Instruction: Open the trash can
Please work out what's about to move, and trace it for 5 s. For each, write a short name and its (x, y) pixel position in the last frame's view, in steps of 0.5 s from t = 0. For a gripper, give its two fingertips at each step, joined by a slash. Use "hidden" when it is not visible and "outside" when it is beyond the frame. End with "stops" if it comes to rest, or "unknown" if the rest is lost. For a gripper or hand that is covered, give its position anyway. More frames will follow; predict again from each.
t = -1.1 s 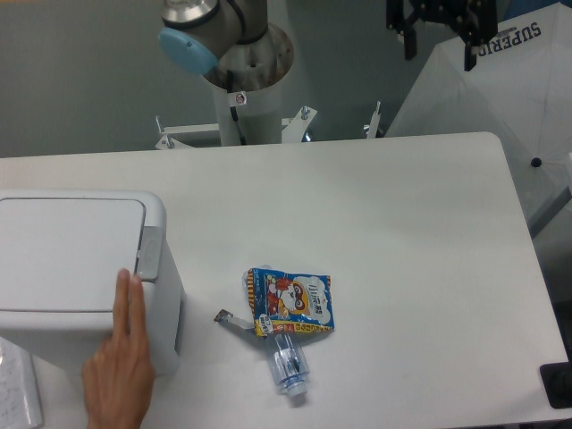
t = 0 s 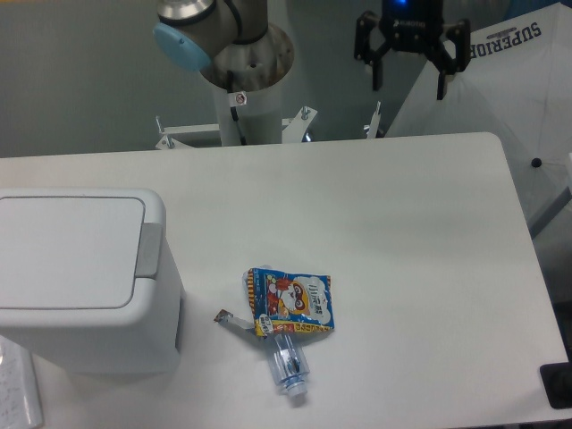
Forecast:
gripper: (439, 97)/(380, 89) (413, 120)/(348, 115) (354, 153)/(290, 148) (302, 191)/(236, 186) (262, 232)/(194, 225) (237, 263)/(168, 254) (224, 269)/(155, 259) stops

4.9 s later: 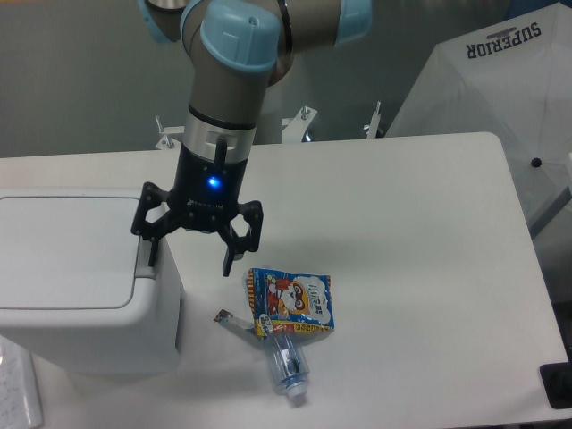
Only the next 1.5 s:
white trash can lid: (68, 253) (4, 214) stops
gripper: (223, 273)/(155, 264) (230, 273)/(162, 265) (236, 270)/(165, 262) (362, 245)/(290, 252)

